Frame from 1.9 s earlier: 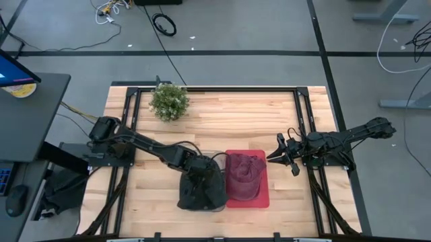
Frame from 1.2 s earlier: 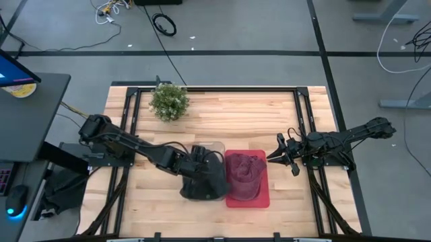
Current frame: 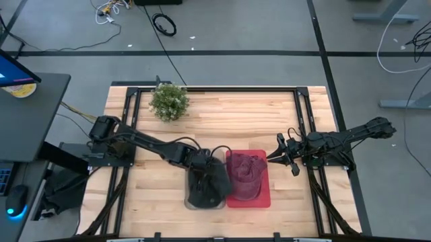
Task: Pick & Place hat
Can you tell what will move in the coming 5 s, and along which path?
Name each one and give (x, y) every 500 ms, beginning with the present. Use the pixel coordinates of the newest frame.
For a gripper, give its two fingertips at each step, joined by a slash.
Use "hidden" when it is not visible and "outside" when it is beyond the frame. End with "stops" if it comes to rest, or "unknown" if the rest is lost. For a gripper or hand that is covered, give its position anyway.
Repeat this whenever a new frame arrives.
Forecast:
robot's left gripper: (208, 178)/(208, 178) (206, 180)/(205, 184) (212, 177)/(211, 183) (226, 180)/(225, 186) (227, 184)/(225, 190) (221, 191)/(219, 197) (211, 193)/(210, 199) (212, 192)/(211, 198) (225, 191)/(223, 197) (223, 200)/(222, 206) (217, 196)/(217, 200)

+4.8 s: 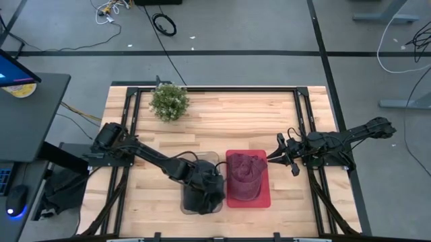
dark grey cap: (203, 186) (201, 186) (199, 186) (197, 186) stops
clear plastic container: (201, 183) (199, 182) (196, 182) (193, 182) stops
robot's left gripper: (219, 198)/(218, 203) (213, 195)/(213, 198) (210, 195)/(210, 198) (210, 195)/(210, 198) (214, 186)/(214, 189) (204, 191)/(204, 194) (207, 191)/(207, 194) (211, 197)/(210, 201) (187, 194)/(187, 198) (196, 196)/(195, 199) (199, 197)/(198, 199)

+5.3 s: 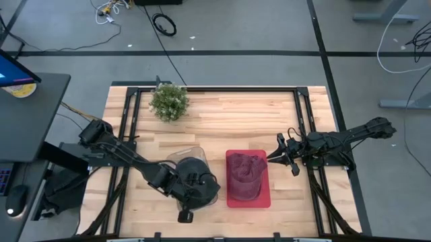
dark grey cap: (195, 183) (195, 183) (195, 183) (199, 181) (203, 181) (207, 182) stops
clear plastic container: (192, 179) (192, 179) (192, 179) (195, 178) (199, 177) (205, 177) stops
robot's left gripper: (202, 204)/(201, 206) (200, 207)/(199, 210) (200, 206)/(199, 214) (200, 208)/(199, 213) (199, 208)/(199, 208) (205, 211)/(205, 213) (206, 210)/(206, 212) (207, 208)/(206, 214) (208, 207)/(206, 213) (207, 208)/(205, 214) (215, 204)/(213, 210)

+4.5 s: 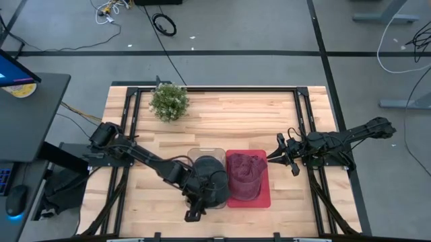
robot's left gripper: (207, 208)/(205, 214) (215, 204)/(213, 210) (210, 186)/(208, 192) (204, 167)/(203, 174) (189, 150)/(189, 156) (183, 147)/(183, 153) (179, 142)/(179, 149) (169, 136)/(169, 142) (161, 131)/(161, 137) (166, 140)/(166, 146) (167, 143)/(167, 150)

